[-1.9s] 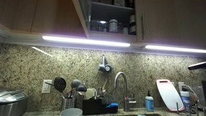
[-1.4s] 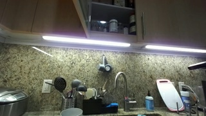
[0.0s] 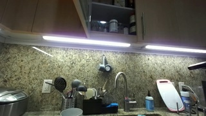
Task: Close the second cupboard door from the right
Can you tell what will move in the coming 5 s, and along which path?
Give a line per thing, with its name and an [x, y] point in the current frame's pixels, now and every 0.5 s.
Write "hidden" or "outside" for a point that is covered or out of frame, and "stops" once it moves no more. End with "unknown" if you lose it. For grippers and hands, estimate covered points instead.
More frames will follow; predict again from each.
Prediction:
wooden cupboard door with metal handle: [82, 14] [82, 14] [82, 14] [82, 14] [82, 14] [82, 14] [83, 13] [90, 13] [97, 13] [106, 13] [114, 15]

